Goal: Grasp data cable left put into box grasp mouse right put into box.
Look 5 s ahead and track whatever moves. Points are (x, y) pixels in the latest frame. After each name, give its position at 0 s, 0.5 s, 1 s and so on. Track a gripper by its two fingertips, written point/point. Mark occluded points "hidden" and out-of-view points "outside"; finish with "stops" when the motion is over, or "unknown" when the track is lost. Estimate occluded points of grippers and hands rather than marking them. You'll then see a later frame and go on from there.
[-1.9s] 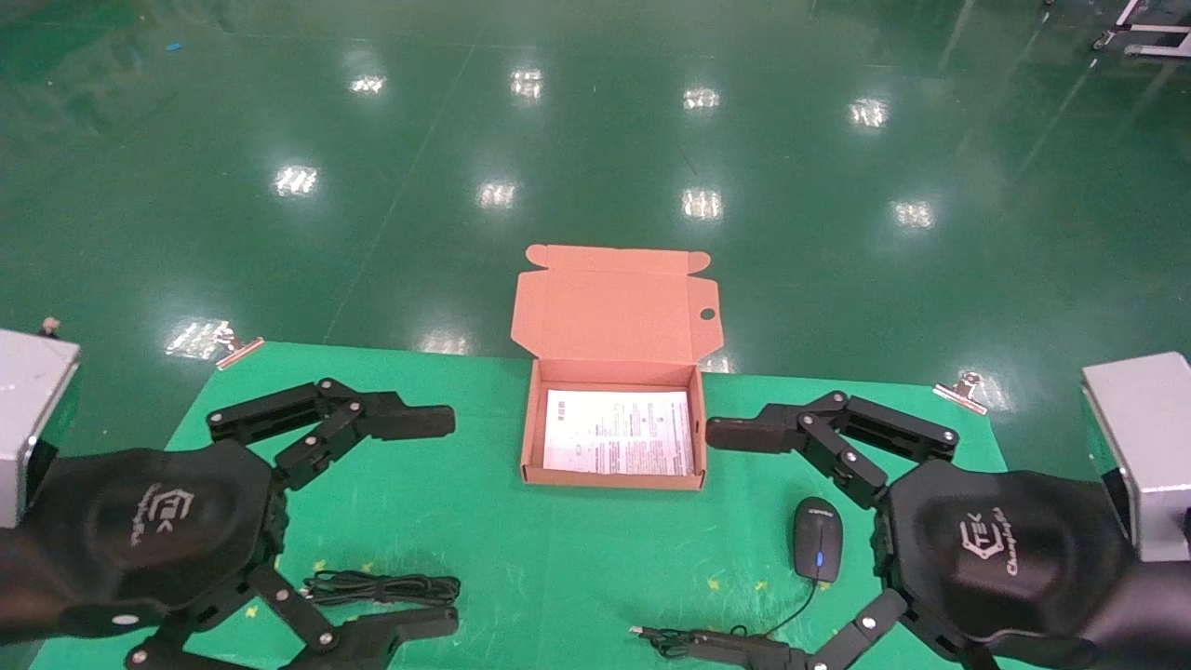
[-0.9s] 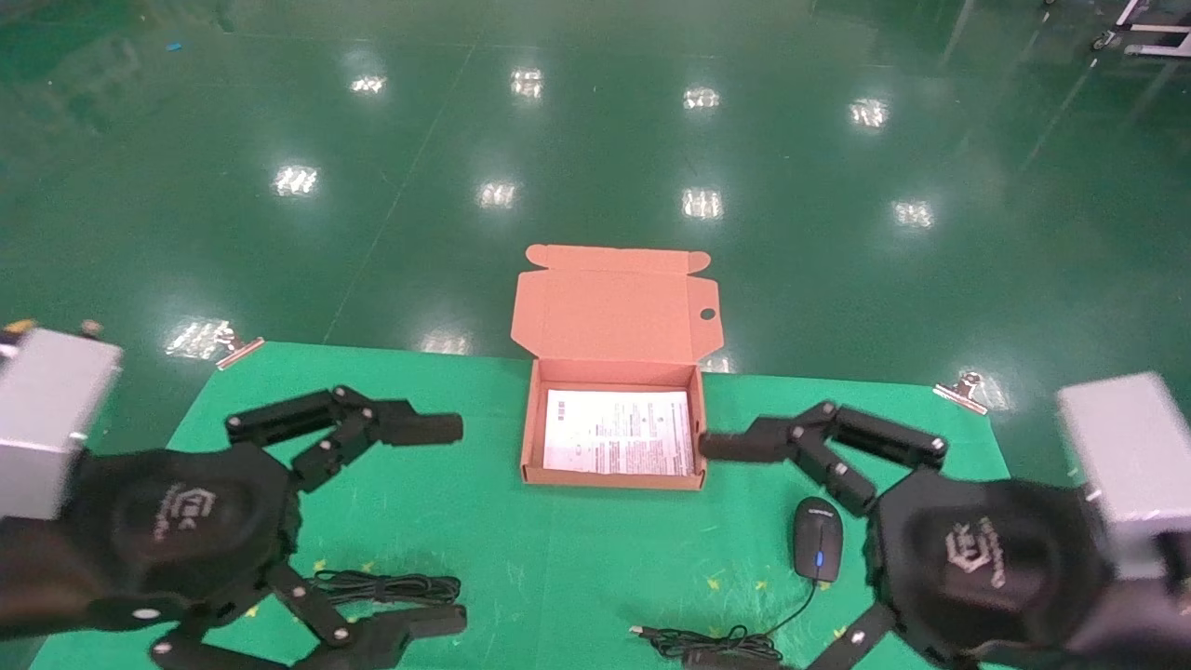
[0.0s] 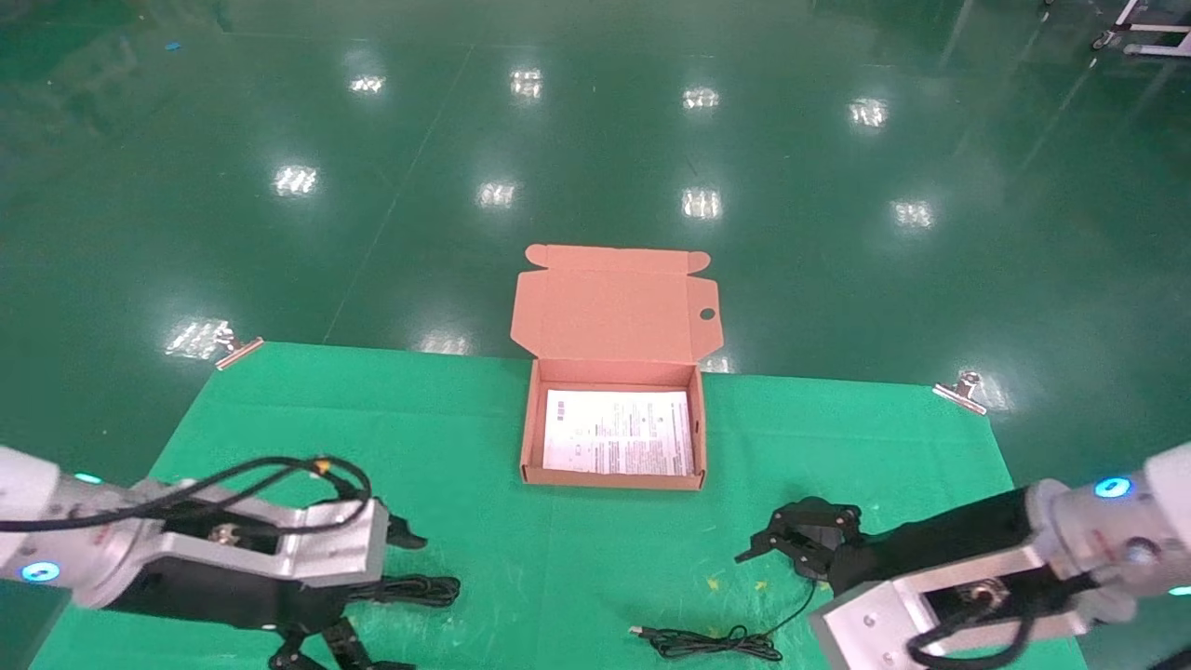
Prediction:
black bundled data cable: (381, 588) (381, 588) (381, 588) (381, 588) (381, 588) (381, 588) (381, 584) (374, 576) (375, 495) (404, 304) (401, 251)
black wired mouse: (817, 540) (817, 540) (817, 540) (817, 540) (817, 540) (817, 540) (817, 540) (818, 532) (790, 455) (715, 293) (662, 263)
robot's left gripper: (407, 664)/(426, 563) (362, 649)/(384, 563) (377, 650)/(386, 572) (360, 646)/(363, 574) (355, 641)/(356, 570) (357, 637)/(358, 574) (361, 625)/(362, 586) (361, 609)/(361, 594) (332, 524)/(332, 514) (365, 334)/(364, 324) (411, 229)/(409, 218)
robot's right gripper: outside/(749, 585) outside/(775, 595) outside/(754, 623) outside/(730, 618) outside/(730, 615) outside/(730, 620) outside/(732, 634) (745, 657)/(740, 642) (799, 493)/(798, 487) (735, 244)/(736, 237) (623, 133)/(624, 126)

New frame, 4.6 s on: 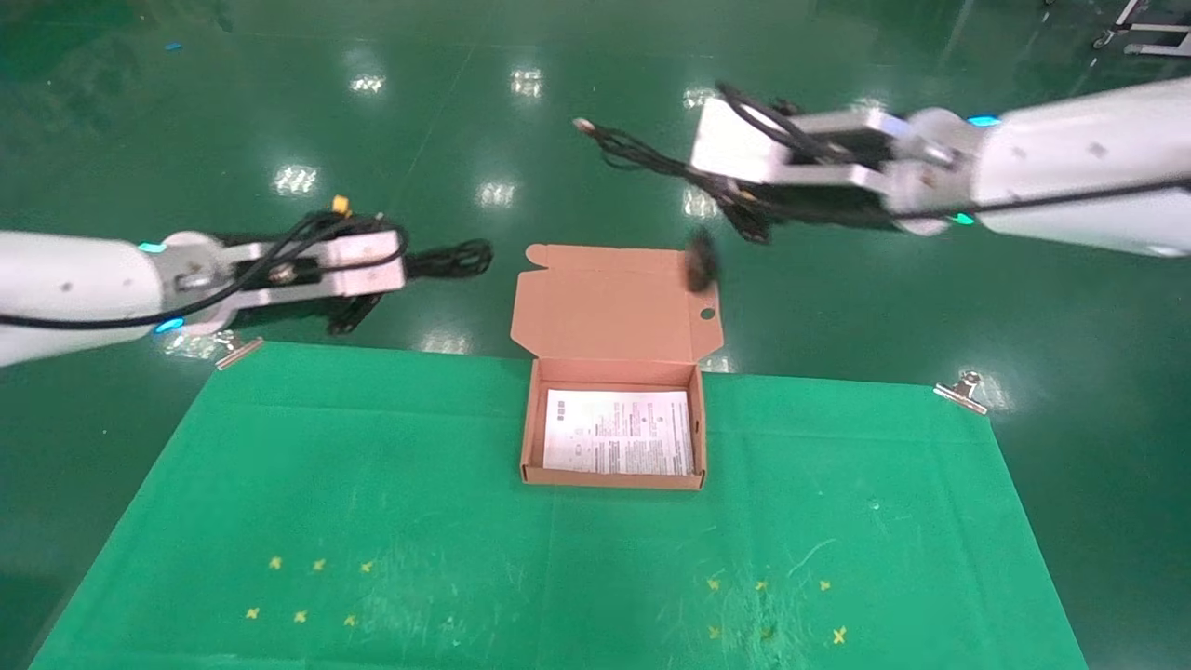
black bundled data cable: (409, 266) (398, 248) (387, 229) (381, 228) (375, 231) (370, 234) (445, 287) (542, 352) (600, 385) (625, 400) (627, 404)
black wired mouse: (700, 261) (652, 263) (605, 266) (592, 311) (587, 367) (582, 422) (586, 437) stops
robot's left gripper: (380, 303)/(378, 293) (412, 223)/(410, 212) (373, 243)/(371, 233) (340, 256)/(337, 245) (339, 256)/(336, 246) (342, 258)/(339, 248) (398, 298)/(396, 288) (506, 352)/(506, 343) (571, 392)/(572, 383) (598, 406)/(599, 397) (597, 408)/(598, 393)
robot's right gripper: (704, 209)/(705, 202) (613, 127)/(614, 120) (585, 160)/(586, 154) (563, 265)/(564, 260) (570, 354)/(571, 349) (603, 391)/(605, 386) (617, 383)/(622, 370) (703, 342)/(718, 305) (775, 334)/(803, 272) (791, 331)/(825, 260) (791, 330)/(825, 259)

